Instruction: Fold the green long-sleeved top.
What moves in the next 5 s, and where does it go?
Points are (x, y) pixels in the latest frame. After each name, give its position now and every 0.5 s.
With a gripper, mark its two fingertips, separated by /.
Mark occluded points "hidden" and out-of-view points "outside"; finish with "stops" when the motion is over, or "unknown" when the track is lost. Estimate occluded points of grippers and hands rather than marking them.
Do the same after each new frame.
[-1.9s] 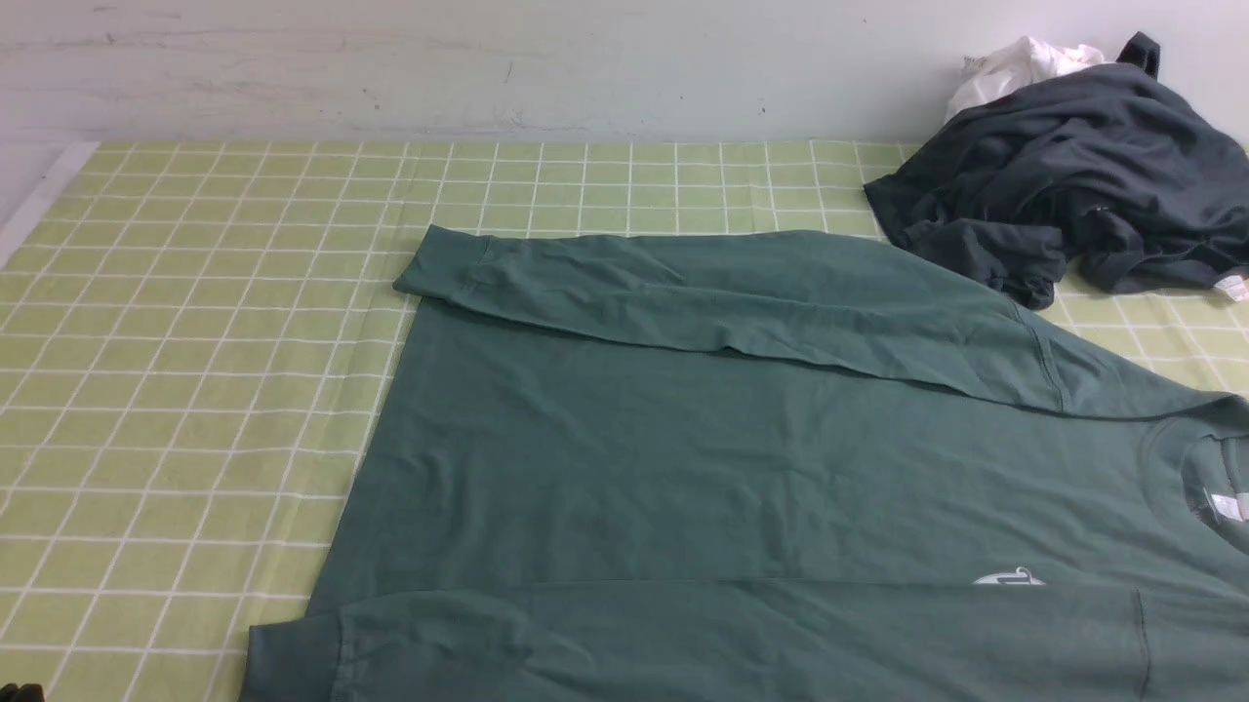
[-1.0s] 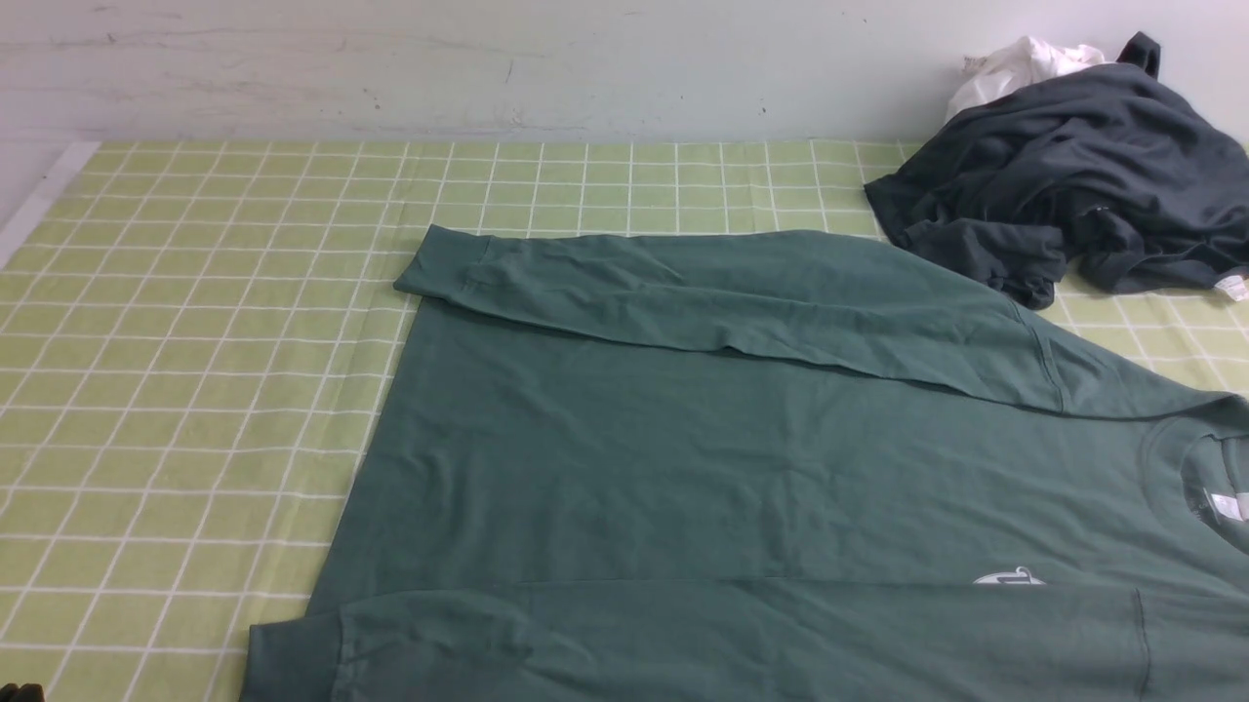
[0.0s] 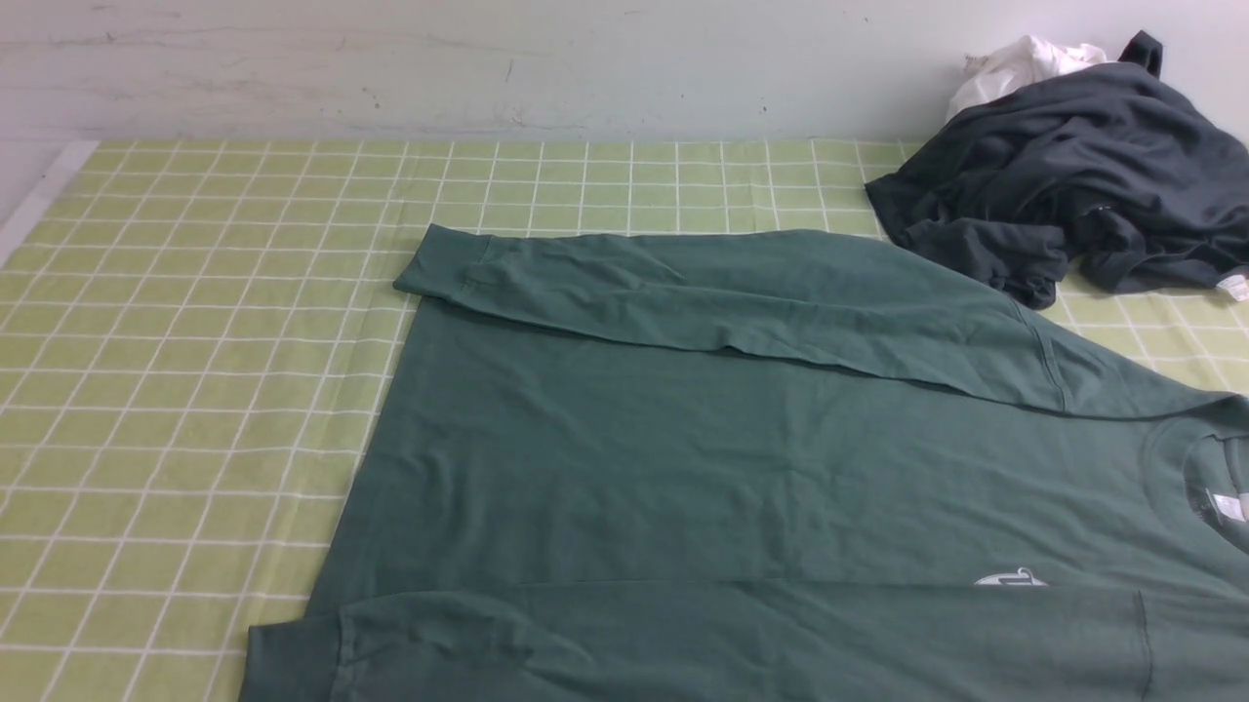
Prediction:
robot's left gripper: outside outside (268, 670)/(289, 672) (269, 641)/(346, 642) (275, 656)/(307, 656) (287, 441)/(293, 442) (357, 325)/(382, 330) (396, 272)/(446, 274) (409, 249)/(411, 250) (339, 464)/(340, 464) (334, 464)/(342, 466)
robot's right gripper: outside outside (1039, 610)/(1040, 609) (985, 589)/(985, 589) (982, 581)/(982, 580) (982, 579)/(982, 579) (980, 577)/(980, 577) (979, 573)/(980, 573) (978, 574)/(979, 573) (977, 580)/(978, 580) (974, 596)/(974, 595)

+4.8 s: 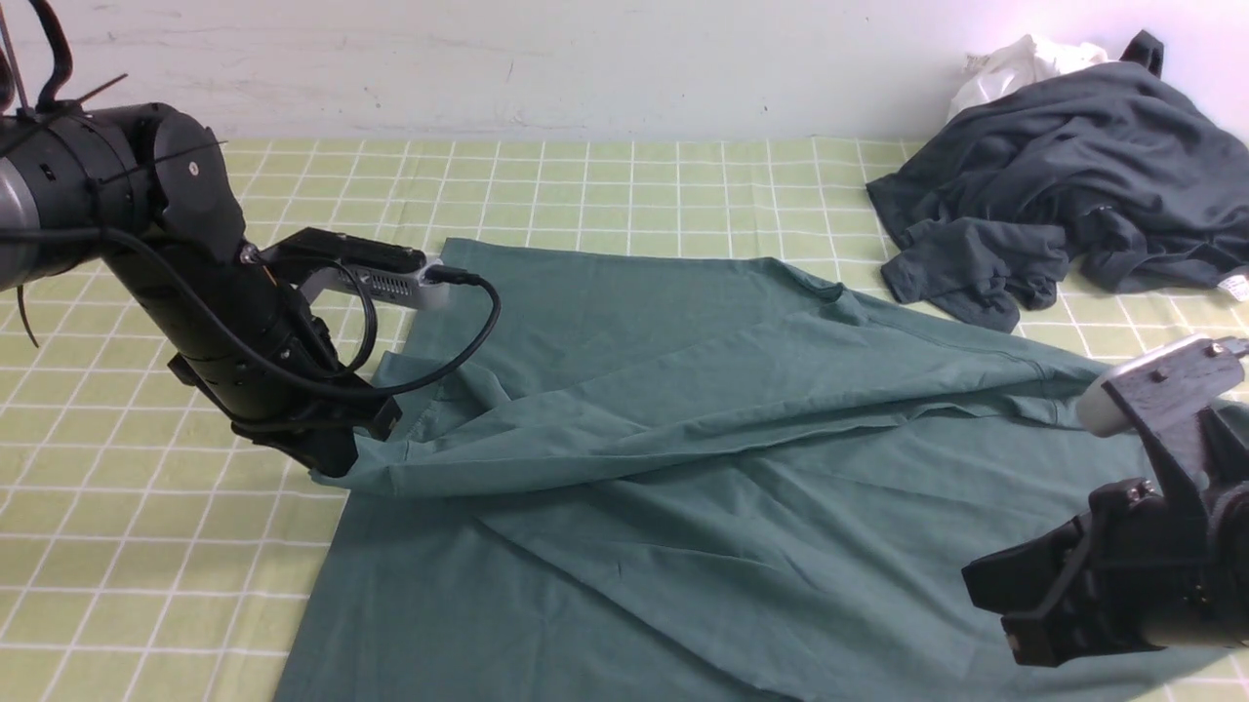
robot's left gripper: (339, 465)/(341, 466) (300, 446)/(340, 459) outside outside outside outside outside outside outside outside (279, 700)/outside
robot's right gripper: (976, 583)/(976, 583) (967, 614)/(967, 614) (947, 610)/(947, 609) (944, 619)/(945, 619) (939, 626)/(939, 626) (930, 619)/(931, 618) (913, 620)/(913, 620) (911, 626)/(911, 625) (954, 585)/(955, 583) outside/(1119, 683) outside

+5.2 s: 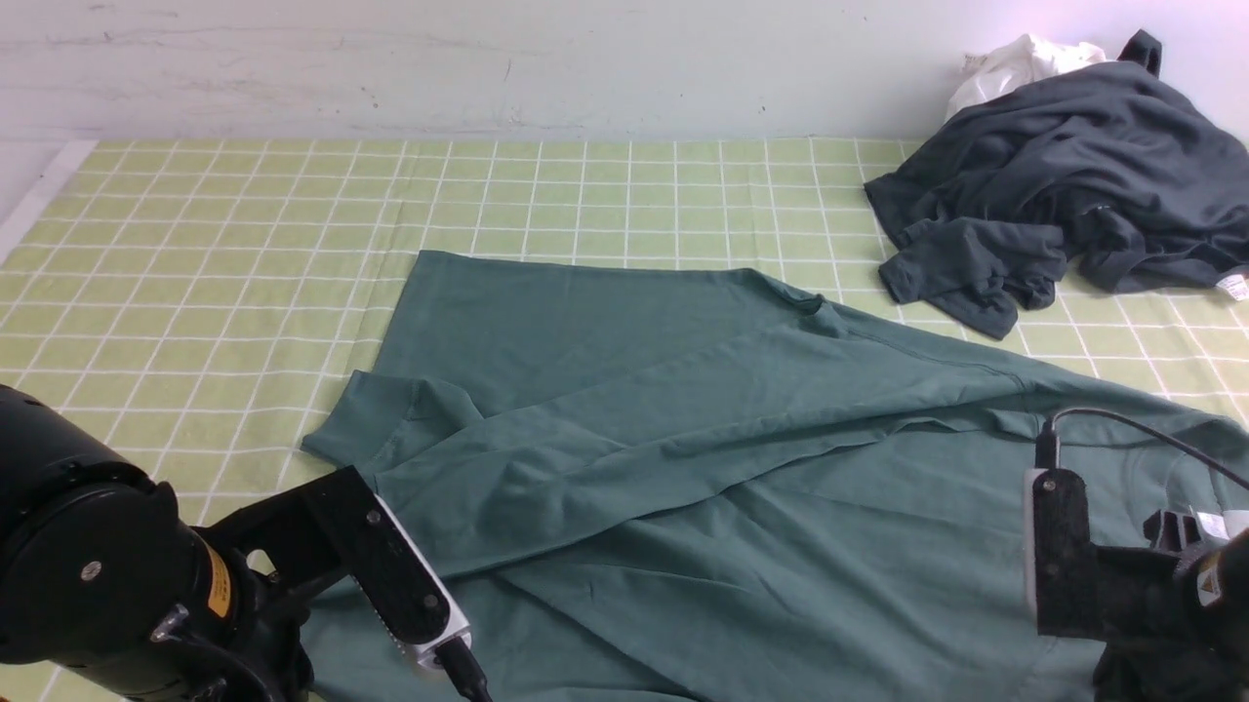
green long-sleeved top: (753, 511) (753, 511) (753, 511) (746, 507) (706, 427) (731, 408) (751, 392) stops
robot's left gripper: (281, 700)/(281, 700) outside outside (277, 686)/(277, 686) (326, 320)/(328, 320) (441, 228)/(448, 231) (366, 173)/(429, 194) (309, 59)/(309, 59) outside (38, 521)/(38, 521) (65, 492)/(65, 492)
robot's right gripper: outside/(1112, 690) outside/(1114, 693) outside (1112, 667)/(1112, 665) (1079, 436)/(1080, 434) (1056, 337)/(1057, 336) (1042, 288)/(1075, 272) (814, 369)/(814, 369) (924, 204)/(929, 203) outside (1222, 490)/outside

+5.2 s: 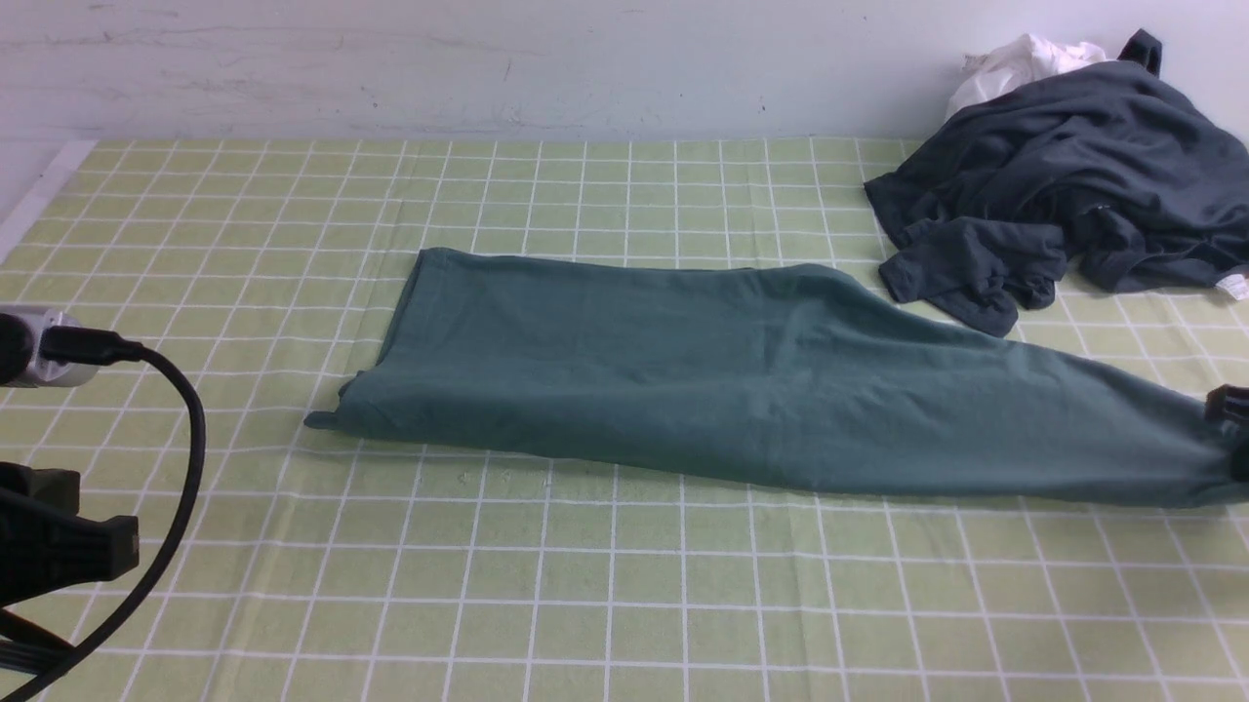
green long-sleeved top: (751, 386) (762, 359) (730, 355) (696, 370) (667, 382) stops
robot's left gripper: (64, 492)/(64, 492) (63, 492)/(63, 492) (63, 492)/(63, 492) (73, 494)/(73, 494) (77, 495)/(77, 495) (75, 495)/(75, 495) (75, 495)/(75, 495) (76, 500)/(76, 500) (78, 501)/(78, 501) (78, 501)/(78, 501) (32, 545)/(32, 545)
robot's right gripper: (1239, 481)/outside (1239, 143)/(1245, 143) (537, 224)/(544, 222) (454, 258)/(487, 249) (438, 343)/(442, 341) (973, 45)/(975, 43) (1246, 478)/(1246, 478) outside outside outside outside

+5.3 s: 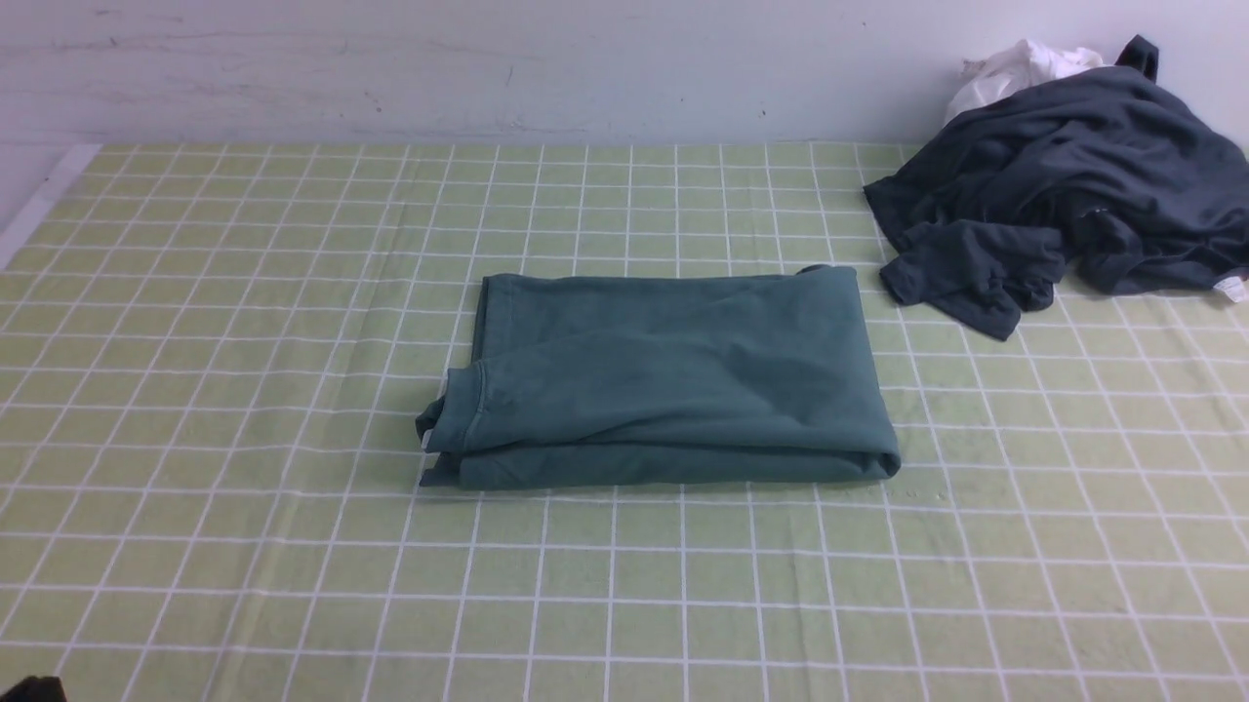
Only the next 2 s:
robot's left gripper: (41, 700)/(41, 700) outside stops

